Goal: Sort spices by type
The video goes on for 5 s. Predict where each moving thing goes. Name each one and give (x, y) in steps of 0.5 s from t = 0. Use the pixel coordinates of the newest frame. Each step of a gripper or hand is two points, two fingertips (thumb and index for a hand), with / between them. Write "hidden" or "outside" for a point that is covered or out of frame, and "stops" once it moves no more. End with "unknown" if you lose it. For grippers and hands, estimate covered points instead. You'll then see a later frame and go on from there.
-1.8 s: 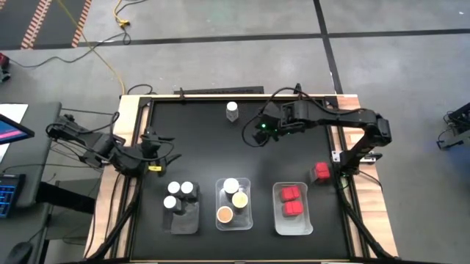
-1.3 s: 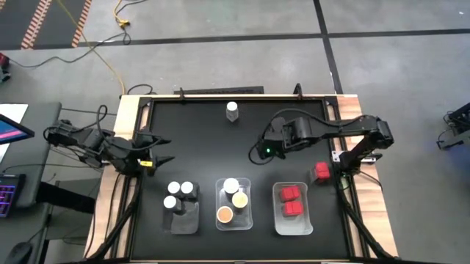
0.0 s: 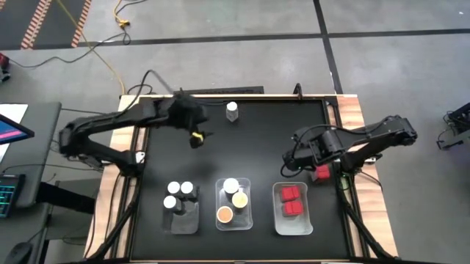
white-capped spice jar: (232, 112) (232, 112) (232, 112) (231, 113) (230, 114) (230, 114) (233, 112) (234, 137) (219, 160) (191, 164) (185, 181)
human hand: outside outside (195, 239)/(186, 232) (198, 240)/(189, 233) (201, 242)/(192, 235) (203, 243)/(194, 236) outside outside outside outside outside
robot's left gripper: (210, 117)/(213, 133) (226, 101)/(224, 114) (233, 100)/(227, 112) (236, 104)/(229, 116) (237, 109)/(230, 119) (231, 113)/(227, 120) (234, 105)/(233, 113) (237, 133)/(237, 143) (220, 156)/(221, 165) (190, 158)/(191, 168) (186, 175)/(187, 185)

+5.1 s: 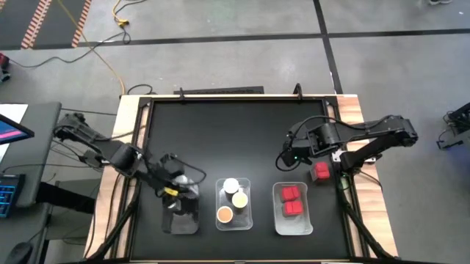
white-capped spice jar: (185, 185) (188, 202) (187, 208) stops
robot's left gripper: (187, 180)/(188, 189) (188, 196)/(189, 207) (186, 201)/(187, 212) stops

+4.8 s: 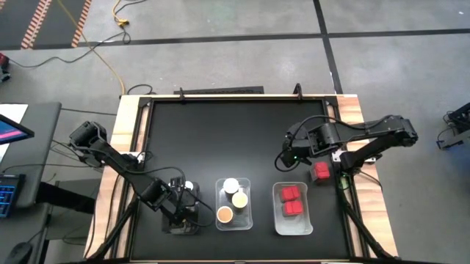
robot's left gripper: (189, 201)/(189, 212) (189, 199)/(188, 213) (190, 199)/(190, 213) (189, 198)/(188, 212) (185, 194)/(182, 208) (183, 190)/(181, 204) (173, 175)/(168, 188) (169, 171)/(163, 184) (171, 171)/(166, 184) (174, 173)/(169, 187) (174, 174)/(170, 187)
robot's right gripper: (286, 152)/(302, 141) (286, 152)/(302, 141) (286, 152)/(302, 141) (286, 152)/(302, 141) (286, 153)/(302, 142) (286, 156)/(303, 148) (298, 158)/(317, 153) (311, 161)/(330, 155) (315, 171)/(333, 165) (314, 173)/(331, 168) (316, 174)/(330, 170)

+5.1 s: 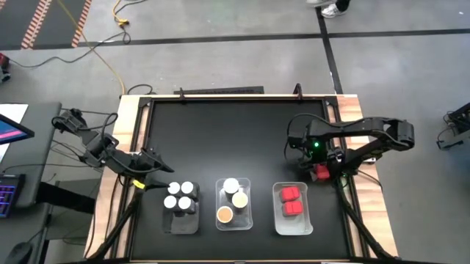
red-lidded spice tin: (319, 172) (318, 172) (317, 172) (317, 172) (318, 173) (318, 175) (317, 177) (319, 179) (319, 175) (305, 158) (293, 165)
robot's right gripper: (317, 174)/(330, 170) (312, 166)/(325, 162) (304, 148)/(317, 143) (311, 159)/(324, 154) (313, 169)/(325, 164) (315, 174)/(327, 169) (315, 180)/(327, 174) (318, 182)/(329, 176) (318, 180)/(329, 175) (307, 161)/(316, 154) (301, 171)/(307, 160)

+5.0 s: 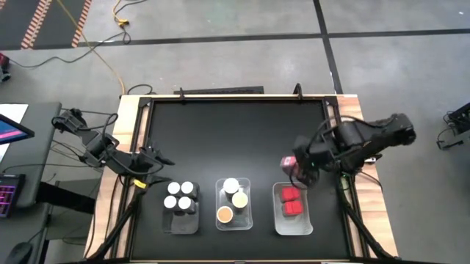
red-lidded spice tin: (293, 165) (293, 200) (296, 213) hidden hidden hidden (300, 221) stops
robot's right gripper: (301, 171)/(307, 160) (304, 206)/(306, 192) (305, 227)/(302, 212) (305, 227)/(304, 213) (303, 225)/(302, 211) (303, 225)/(303, 212) (303, 226)/(302, 212) (305, 229)/(304, 213) (302, 227)/(302, 211) (301, 228)/(300, 212) (296, 210)/(296, 194)

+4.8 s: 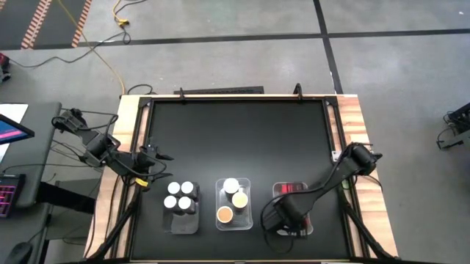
robot's left gripper: (174, 161)/(172, 175) (174, 161)/(172, 175) (175, 158)/(175, 172) (191, 153)/(191, 166) (181, 136)/(184, 149) (185, 150)/(185, 162) stops
robot's right gripper: (302, 220)/(302, 204) (296, 201)/(296, 184) (289, 180)/(290, 164) (283, 162)/(286, 148) (281, 148)/(287, 135) (281, 142)/(288, 130) (279, 140)/(285, 129) (278, 151)/(283, 140) (283, 160)/(286, 149) (292, 166)/(290, 153) (297, 170)/(293, 157)

